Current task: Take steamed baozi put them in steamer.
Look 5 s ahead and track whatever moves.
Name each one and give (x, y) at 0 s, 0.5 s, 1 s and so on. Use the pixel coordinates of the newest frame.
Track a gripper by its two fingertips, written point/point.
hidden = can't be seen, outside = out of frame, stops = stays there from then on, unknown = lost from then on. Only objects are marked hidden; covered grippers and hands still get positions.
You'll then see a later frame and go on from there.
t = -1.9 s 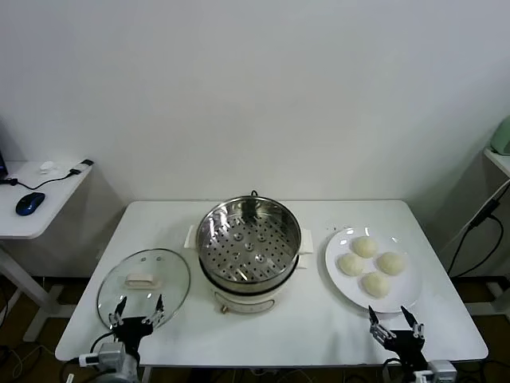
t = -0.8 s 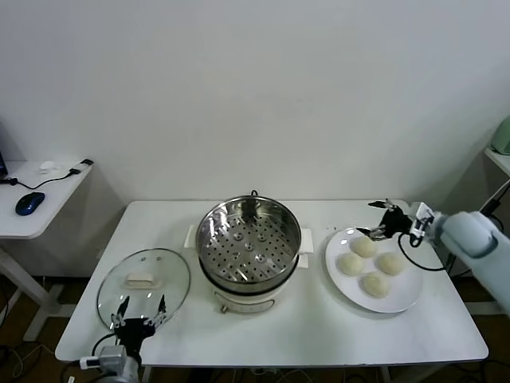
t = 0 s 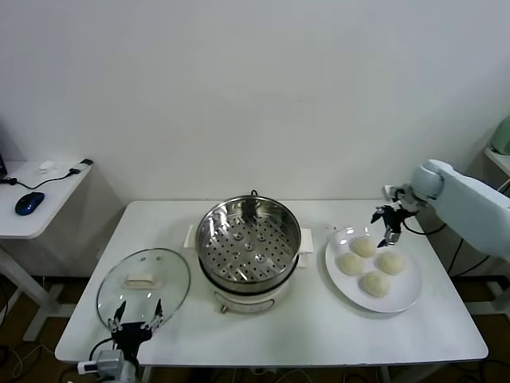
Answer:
white steamed baozi: (364, 247) (363, 246) (362, 245) (362, 242) (327, 227) (270, 211) (256, 222) (253, 224) stops
robot's right gripper: (372, 226)/(377, 250) (365, 234)/(370, 257) (365, 238)/(368, 258) (365, 234)/(368, 252) (314, 182)/(325, 201) (247, 207)/(271, 215) (245, 223)/(269, 226) (242, 223)/(264, 226) (235, 220)/(263, 225) (256, 193)/(283, 208) (347, 208)/(360, 236)

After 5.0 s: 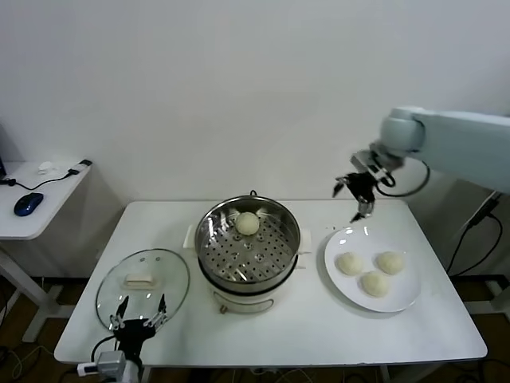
white steamed baozi: (351, 264) (351, 264) (351, 264) (343, 255) (317, 215) (267, 216) (233, 236) (226, 241) stops
robot's right gripper: (347, 208)/(360, 236) (359, 244)/(364, 270) (355, 251)/(358, 276) (350, 250)/(353, 270) (329, 197)/(333, 219) (254, 210)/(256, 234) (235, 229)/(235, 252) (227, 228)/(227, 256) (262, 205)/(267, 232) (359, 229)/(369, 257) (380, 262)/(388, 290)

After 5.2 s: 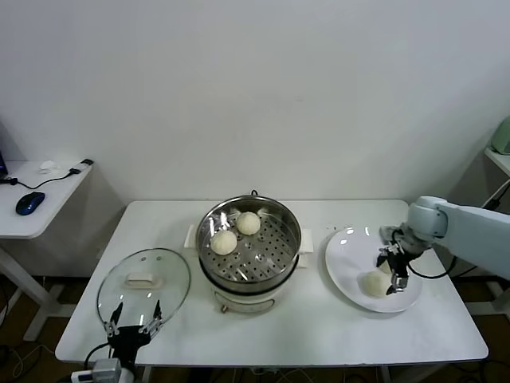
white steamed baozi: (375, 284) (376, 282) (350, 273) (306, 260) (262, 246) (248, 255) (242, 267) stops
robot's right gripper: (380, 269)/(388, 296) (377, 273)/(384, 298) (370, 254)/(377, 278) (307, 196)/(325, 218) (246, 233)/(273, 244) (232, 258)/(259, 266) (227, 259)/(258, 268) (274, 204)/(300, 223) (367, 215)/(382, 240) (388, 244)/(399, 269) (390, 250)/(398, 274)

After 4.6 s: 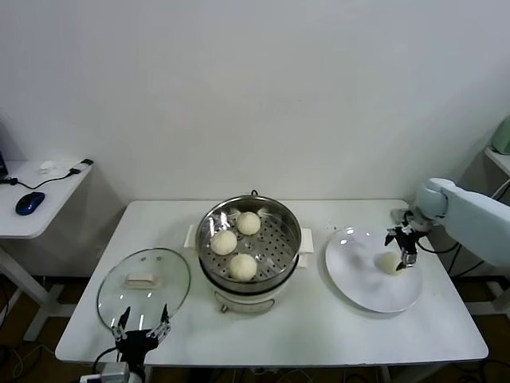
white steamed baozi: (390, 263) (390, 261) (386, 250) (343, 221) (286, 222) (275, 245) stops
robot's left gripper: (130, 307)/(165, 304) (130, 308)/(166, 305) (131, 306)/(166, 303) (135, 297)/(170, 294) (133, 295)/(169, 292) (133, 294)/(168, 290) (134, 293)/(169, 289) (131, 289)/(167, 287) (121, 280)/(158, 278) (114, 277)/(152, 277) (102, 273)/(135, 282)
robot's right gripper: (389, 247)/(399, 272) (390, 252)/(398, 274) (390, 242)/(397, 263) (337, 193)/(345, 217) (282, 214)/(289, 239) (276, 232)/(281, 256) (266, 225)/(272, 253) (274, 162)/(267, 190) (338, 152)/(315, 170) (389, 228)/(361, 233) (397, 278)/(368, 278)

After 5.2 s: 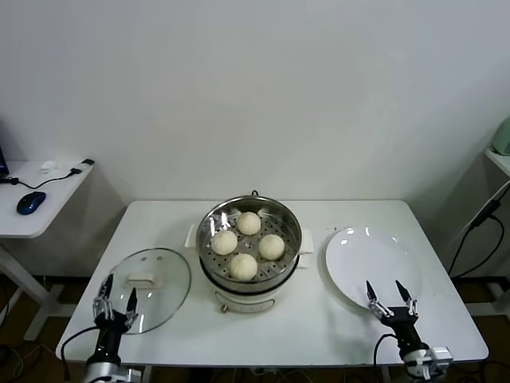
glass lid with white handle: (143, 290) (143, 290) (143, 290) (143, 290) (144, 291) (130, 279) (130, 242) (193, 234) (246, 238) (255, 240) (253, 240)
robot's left gripper: (111, 274)/(135, 287) (125, 276)/(137, 291) (132, 262)/(143, 278) (134, 263)/(141, 276) (137, 270)/(139, 272) (123, 259)/(124, 260) (113, 218)/(115, 220) (182, 206)/(183, 208) (240, 209)/(240, 211) (250, 210)/(250, 212) (245, 213)/(245, 215)
robot's right gripper: (395, 283)/(365, 284) (395, 294)/(365, 293) (394, 299)/(364, 298) (394, 302)/(364, 300) (392, 303)/(361, 302) (395, 299)/(364, 298) (394, 296)/(362, 295) (394, 292)/(362, 292) (402, 297)/(369, 297) (407, 299)/(373, 298) (408, 301)/(375, 300)

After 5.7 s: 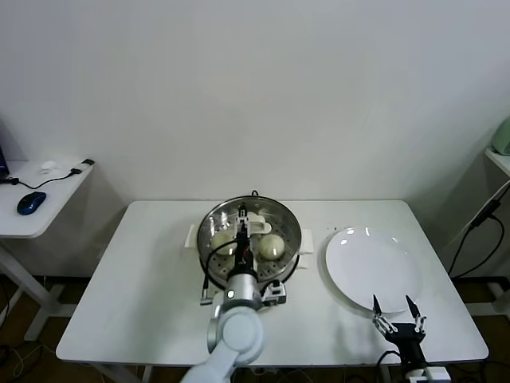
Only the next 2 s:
robot's left gripper: (244, 205)/(246, 220) (241, 204)/(248, 227) (189, 195)/(216, 216) (133, 238)/(169, 245) (119, 274)/(153, 274)
robot's right gripper: (405, 298)/(372, 297) (401, 297)/(369, 297) (398, 294)/(366, 294) (399, 287)/(366, 288) (394, 290)/(361, 290)

